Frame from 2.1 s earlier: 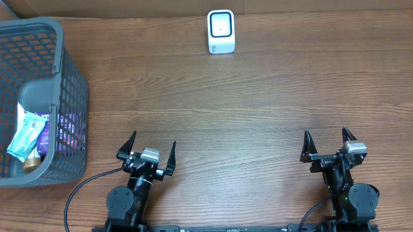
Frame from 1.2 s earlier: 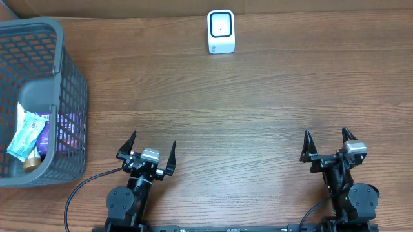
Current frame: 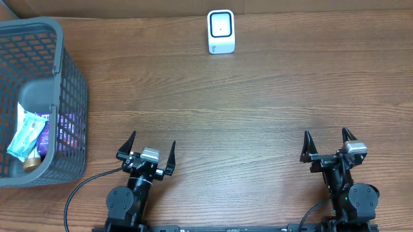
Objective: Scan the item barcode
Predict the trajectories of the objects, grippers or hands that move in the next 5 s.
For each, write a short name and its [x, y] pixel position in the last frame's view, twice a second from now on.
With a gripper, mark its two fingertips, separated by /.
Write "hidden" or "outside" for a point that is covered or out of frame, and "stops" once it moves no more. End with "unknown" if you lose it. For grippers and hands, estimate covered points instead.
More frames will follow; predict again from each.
robot's left gripper: [137, 133]/[171, 141] [137, 132]/[171, 142] [137, 133]/[171, 141] [137, 133]/[171, 141] [137, 133]/[171, 141] [134, 128]/[170, 139] [127, 105]/[167, 118] [116, 74]/[161, 86] [119, 63]/[162, 71] outside/[39, 83] outside/[15, 104]
robot's right gripper: [307, 131]/[342, 129] [308, 130]/[343, 128] [308, 130]/[344, 128] [309, 130]/[344, 128] [309, 130]/[344, 127] [302, 133]/[337, 124] [312, 138]/[353, 124] [307, 102]/[345, 92] [292, 89]/[324, 90] [287, 87]/[317, 89] [288, 86]/[317, 89]

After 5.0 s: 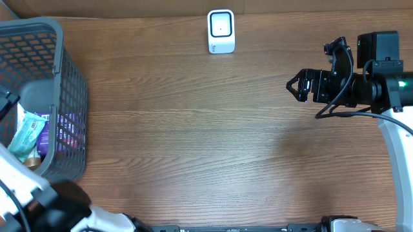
teal wipes packet: [26, 136] [26, 136] [26, 136] [27, 136] [28, 138] [28, 137] [30, 122] stops
robot's left gripper: outside/[13, 104] [7, 134]/[27, 106] [16, 135]/[35, 111] [14, 137]/[32, 116] [29, 139]/[39, 127] [35, 132]/[35, 132] [3, 96]/[3, 96] outside/[12, 88] [20, 114]/[33, 104] [22, 123]/[47, 108] [20, 124]/[50, 109]

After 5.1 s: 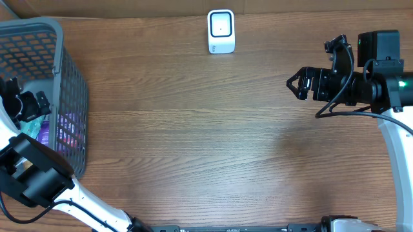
teal wipes packet: [30, 122] [27, 125] [14, 111] [15, 65] [104, 52] [179, 89] [195, 111] [197, 116] stops
robot's left gripper: [21, 127]/[52, 112] [33, 120]/[34, 120] [22, 105]/[22, 105] [2, 58]/[2, 58] [124, 39]/[125, 39] [194, 90]/[194, 90] [198, 113]/[217, 109] [165, 62]/[198, 53] [28, 64]/[64, 37] outside/[9, 102] [15, 138]/[37, 109]

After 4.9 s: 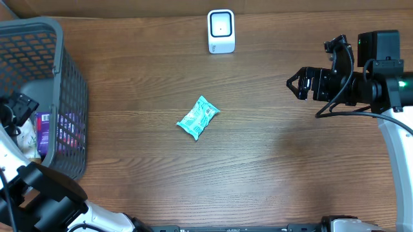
purple pack: [57, 134] [57, 134] [56, 132] [65, 120] [91, 98] [117, 77] [136, 90] [152, 112] [165, 130] stops
robot's left gripper: [10, 141]/[33, 111] [44, 140]/[67, 118] [53, 131]/[56, 128] [18, 105]/[21, 103] outside [97, 67]/[98, 67] [140, 90]/[140, 90] [152, 126]/[166, 120] [130, 83]/[156, 74] [19, 87]/[62, 63] outside/[17, 99]

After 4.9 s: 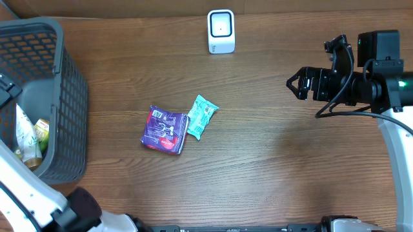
white tube with gold cap: [27, 139] [27, 139] [27, 139] [27, 139] [27, 139] hidden hidden hidden hidden [79, 19] [186, 46]
robot's left gripper: outside/[9, 93] [10, 138]/[37, 115] [17, 141]/[41, 124] [15, 141]/[40, 125] [23, 149]/[45, 136] [17, 158]/[35, 144] [29, 153]/[34, 149] [38, 145]/[39, 145] [33, 80]/[33, 80] [81, 22]/[81, 22] [191, 65]/[191, 64]

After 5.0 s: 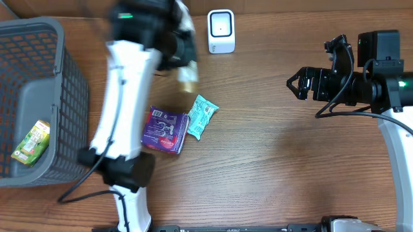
white tube with gold cap: [186, 46] [229, 108] [225, 109] stops
robot's left gripper: [191, 65]/[191, 64] [227, 112]/[228, 112] [218, 103]/[231, 102] [191, 58]/[203, 56] [61, 51]/[75, 41] [4, 125]/[19, 102] [23, 138]/[37, 117] [38, 153]/[59, 133] [25, 144]/[54, 126] [29, 135]/[61, 128] [26, 139]/[56, 134]

